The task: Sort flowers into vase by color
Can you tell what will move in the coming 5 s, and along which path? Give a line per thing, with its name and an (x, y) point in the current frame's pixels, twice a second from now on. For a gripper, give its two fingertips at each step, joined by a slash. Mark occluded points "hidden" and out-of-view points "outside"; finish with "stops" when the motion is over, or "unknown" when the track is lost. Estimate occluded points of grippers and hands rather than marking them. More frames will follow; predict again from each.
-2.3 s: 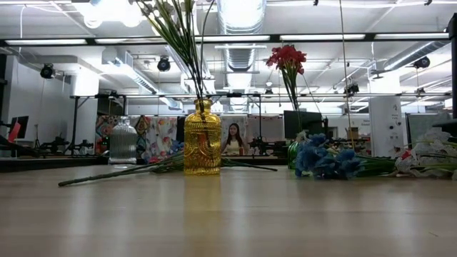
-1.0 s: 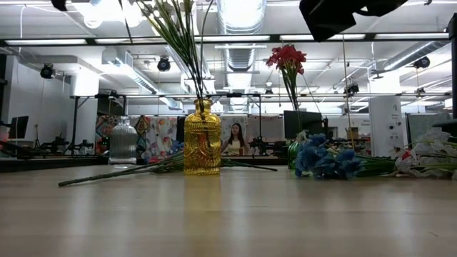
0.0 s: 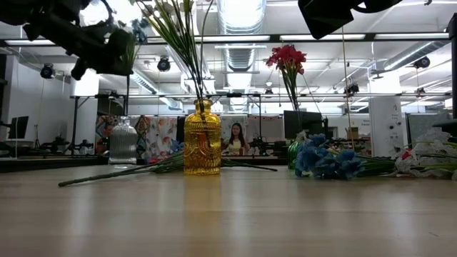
small blue flower bunch: (133, 61) (134, 73) (134, 89) (131, 96) stops
red flower bunch: (156, 167) (156, 167) (156, 167) (156, 167) (156, 167) (156, 167) (156, 167) (156, 167) (156, 167) (160, 166) (164, 162)
robot's left gripper: (130, 74)/(130, 74) (130, 85)/(130, 85) (127, 91)/(132, 88) (110, 102)/(117, 98) (108, 93)/(114, 85) (102, 90)/(107, 80) (97, 92)/(101, 81) (113, 136)/(119, 131) (117, 170)/(127, 170) (120, 178)/(126, 178) (122, 175)/(122, 175)
robot's right gripper: outside/(310, 11) outside/(310, 11) outside/(309, 11) outside/(309, 11) outside/(309, 11) (350, 17)/(323, 37) (376, 23)/(348, 44) (378, 24)/(349, 45) (378, 23)/(348, 44) stops

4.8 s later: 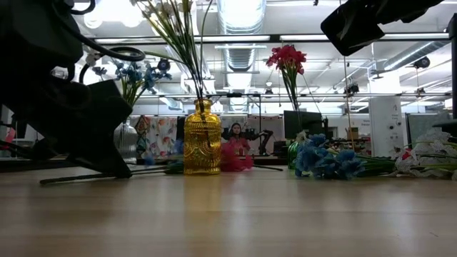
red flower bunch: (166, 166) (161, 158) (106, 134) (63, 114) hidden hidden hidden hidden hidden hidden hidden
robot's left gripper: (122, 178)/(122, 178) (108, 156)/(108, 156) (43, 70)/(43, 70) outside outside outside outside outside outside outside outside
robot's right gripper: (376, 21)/(346, 41) (376, 21)/(346, 42) (375, 19)/(346, 41) (377, 19)/(347, 40) (384, 4)/(350, 22) outside outside outside outside outside outside

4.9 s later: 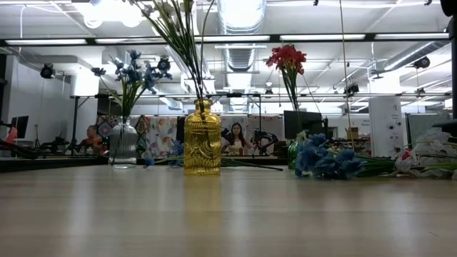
red flower bunch: hidden hidden (296, 11) (306, 25) (298, 38) (297, 43) (296, 48) (296, 53) (297, 59) (292, 64) (288, 68)
robot's left gripper: outside outside (252, 6)/outside (251, 10)/outside (250, 12)/outside (250, 13)/outside (250, 13)/outside (250, 13)/outside (250, 13)/outside (250, 14)/outside (249, 17)/outside
robot's right gripper: outside outside (304, 22)/(304, 22) (304, 46)/(304, 46) (298, 59)/(298, 59) (298, 61)/(298, 61) (296, 65)/(296, 65) (295, 70)/(295, 70) (298, 73)/(299, 73) (302, 80)/(309, 81) (329, 94)/(337, 96)

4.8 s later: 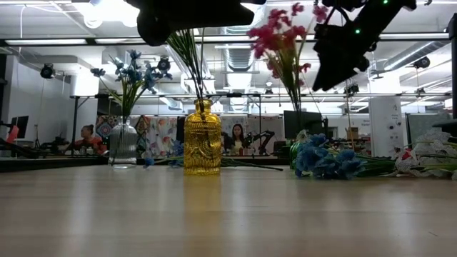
long blue flower bunch: (356, 163) (356, 163) (356, 163) (356, 163) (354, 154) (351, 100) (359, 25) (337, 6) (279, 5) (261, 5) (258, 2)
robot's left gripper: (249, 17)/outside (248, 17)/outside (248, 17)/outside (248, 17)/outside (248, 17)/outside (250, 17)/outside outside outside outside outside outside
robot's right gripper: (315, 88)/(324, 88) (344, 98)/(350, 101) (383, 127)/(374, 131) (374, 161)/(363, 156) (371, 174)/(368, 172) (355, 107)/(355, 107) outside outside outside outside outside

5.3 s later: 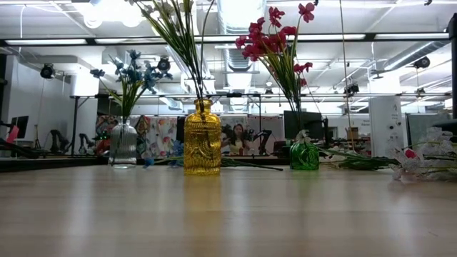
long blue flower bunch: hidden hidden (116, 1) (124, 13) (134, 41) (136, 47) (139, 57) (141, 66) (142, 73) (144, 74) (153, 79)
robot's left gripper: outside outside outside (130, 19)/(130, 19) (141, 60)/(141, 60) (142, 57)/(142, 57) (145, 63)/(145, 63) (148, 73)/(148, 73) (147, 78)/(147, 78) (145, 84)/(146, 84) (145, 81)/(148, 78)

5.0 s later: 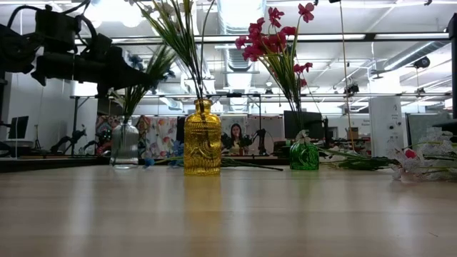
robot's left gripper: (145, 81)/(148, 78) (145, 83)/(149, 79) (145, 80)/(148, 76) (141, 84)/(144, 79) (138, 68)/(139, 64) (141, 66)/(141, 64) (150, 67)/(151, 67) (152, 70)/(155, 71) (152, 77)/(157, 79) (154, 76)/(154, 76) (150, 72)/(150, 72)

